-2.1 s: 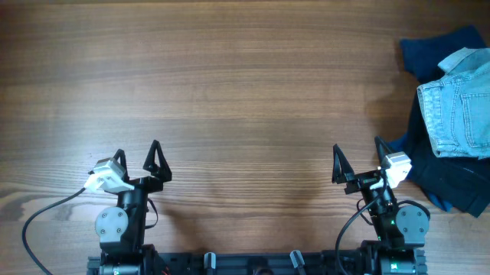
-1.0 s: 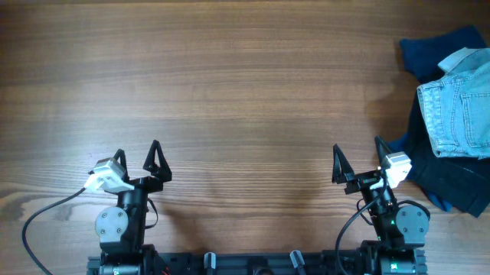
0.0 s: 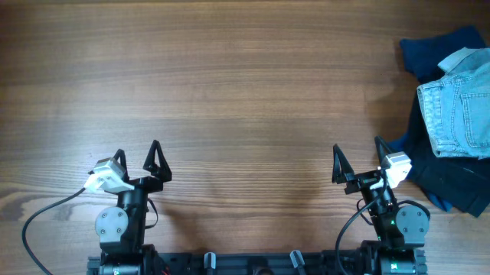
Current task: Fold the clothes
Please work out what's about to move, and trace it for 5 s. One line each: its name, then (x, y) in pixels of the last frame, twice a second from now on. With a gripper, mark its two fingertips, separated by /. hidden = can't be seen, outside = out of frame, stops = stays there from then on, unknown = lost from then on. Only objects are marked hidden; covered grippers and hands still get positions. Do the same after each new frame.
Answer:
robot's right gripper: (336, 146)/(374, 137) (336, 146)/(373, 138) (341, 143)/(352, 144) (334, 145)/(359, 134) (363, 89)/(403, 100) (406, 74)/(457, 78) (409, 93)/(454, 90) (412, 105)/(455, 101) (421, 110)/(463, 109) (416, 117)/(458, 116) (415, 118)/(456, 116)

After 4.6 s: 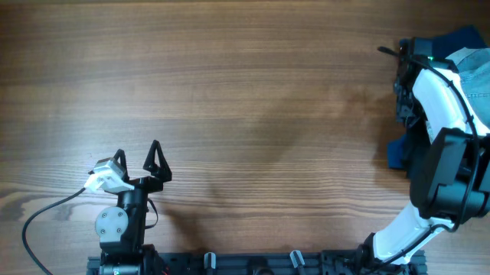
light blue denim shorts: (461, 105) (461, 105) (461, 105) (461, 105) (461, 105) (459, 102) (441, 95) (394, 91) (338, 95) (329, 99) (341, 102)
robot's right gripper: (415, 118)/(456, 117) (417, 117)/(453, 116) (424, 116)/(455, 115) (429, 117)/(453, 116) (439, 119)/(441, 119) (437, 99)/(438, 99) (417, 88)/(418, 88) (339, 87)/(341, 88) (281, 93)/(283, 93) (265, 85)/(267, 85) (300, 71)/(302, 71)

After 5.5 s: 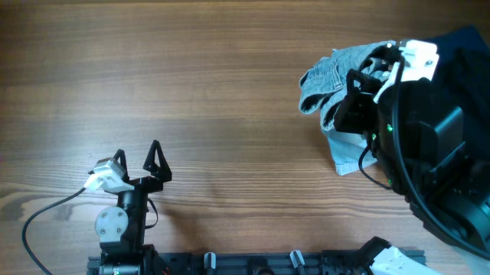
light blue denim shorts: (352, 105) (316, 105) (279, 106) (240, 112) (228, 113) (224, 113) (224, 113) (224, 113) (224, 113) (226, 114) (238, 115)
robot's right gripper: (351, 75)/(352, 75) (264, 68)/(266, 68) (201, 103)/(202, 103) (160, 124)/(173, 121) (170, 112)/(192, 109) (283, 89)/(319, 91) (308, 115)/(340, 115) (305, 118)/(333, 117) (303, 120)/(328, 119) (309, 119)/(310, 119) (330, 121)/(331, 121)

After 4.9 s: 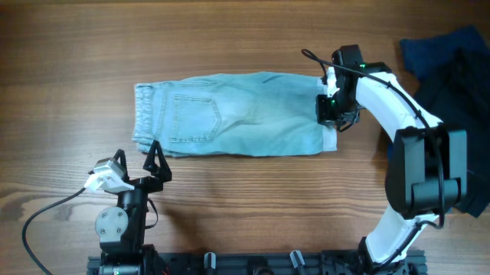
light blue denim shorts: (235, 115) (250, 116) stops
robot's left gripper: (122, 151)/(155, 142) (122, 151)/(155, 142) (122, 151)/(155, 142) (122, 150)/(155, 142) (146, 143)/(183, 161) (141, 116)/(181, 121) (191, 116)/(221, 110) (189, 113)/(206, 107) (214, 112)/(214, 112) (209, 120)/(209, 120) (183, 124)/(183, 124)
robot's right gripper: (324, 121)/(325, 121) (335, 121)/(349, 122) (325, 112)/(360, 117) (297, 111)/(326, 115) (295, 117)/(325, 120) (303, 101)/(315, 102) (300, 98)/(300, 98) (301, 104)/(301, 104) (292, 105)/(293, 105) (293, 115)/(294, 115) (305, 123)/(305, 123)

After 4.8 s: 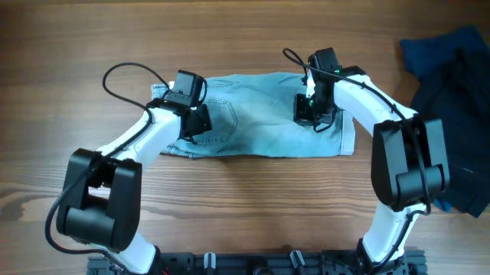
light blue denim shorts: (252, 116) (252, 116) (248, 118) (245, 120) (244, 120) (242, 119) (240, 119) (240, 119) (240, 119) (240, 119) (228, 122)
robot's left gripper: (196, 124)/(196, 124) (170, 124)/(170, 124) (158, 125)/(158, 125) (142, 104)/(142, 104) (188, 96)/(188, 96) (184, 106)/(184, 106) (167, 106)/(167, 106) (144, 98)/(144, 98) (179, 130)/(179, 130) (192, 147)/(192, 147) (171, 146)/(171, 146)
robot's right gripper: (300, 121)/(300, 121) (310, 122)/(310, 122) (329, 126)/(329, 126) (309, 87)/(309, 87) (292, 91)/(293, 91) (302, 102)/(302, 102) (317, 105)/(317, 105) (341, 89)/(341, 89) (291, 123)/(291, 123) (297, 140)/(297, 140) (323, 131)/(323, 131)

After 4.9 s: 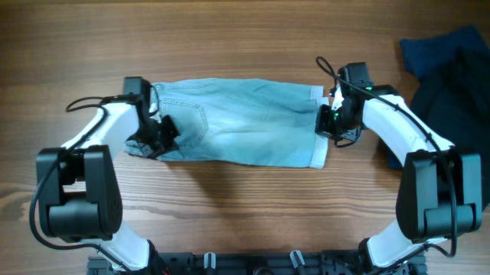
light blue denim shorts: (229, 122) (222, 123) (219, 124) (219, 123) (216, 124) (211, 126) (211, 126) (210, 127) (208, 128) (217, 128) (232, 127)
robot's left gripper: (176, 147)/(176, 147) (168, 146)/(168, 146) (168, 146)/(168, 146) (164, 147)/(164, 147) (153, 148)/(153, 148) (126, 140)/(156, 116) (127, 140)/(156, 116) (127, 140)/(156, 116) (126, 141)/(156, 117) stops
robot's right gripper: (319, 132)/(320, 132) (313, 132)/(313, 132) (283, 151)/(283, 151) (299, 150)/(299, 150) (326, 124)/(326, 124) (307, 126)/(333, 134) (293, 133)/(315, 142) (277, 134)/(297, 144) (281, 146)/(282, 146) (298, 144)/(299, 145) (353, 136)/(354, 137)

